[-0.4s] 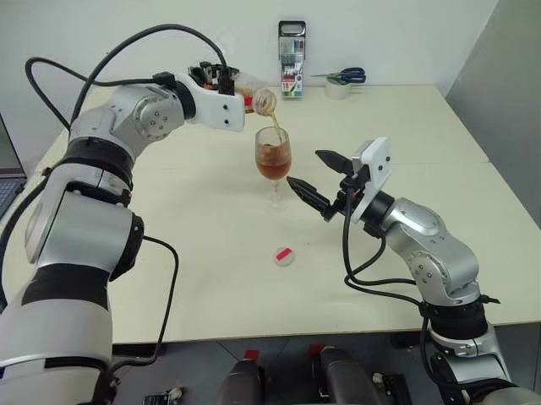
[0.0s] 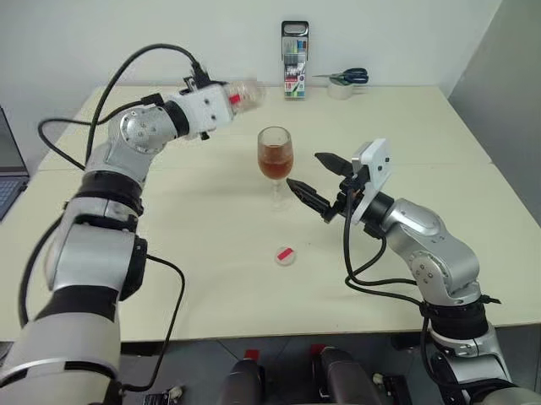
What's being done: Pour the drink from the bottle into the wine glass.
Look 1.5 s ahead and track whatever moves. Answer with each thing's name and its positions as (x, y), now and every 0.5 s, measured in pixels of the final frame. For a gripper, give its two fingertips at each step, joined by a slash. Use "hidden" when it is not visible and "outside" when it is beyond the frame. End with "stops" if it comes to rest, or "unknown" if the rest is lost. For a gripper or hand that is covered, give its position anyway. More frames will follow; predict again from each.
clear plastic bottle with red stripe: (229, 99) (158, 135) (161, 156) (161, 174)
left gripper: (212, 83)/(219, 112) (143, 143)/(175, 137) (149, 166)/(183, 160) (153, 190)/(189, 185)
right gripper: (286, 179)/(314, 154) (298, 245)/(315, 208) (294, 242)/(312, 206) (296, 240)/(316, 208)

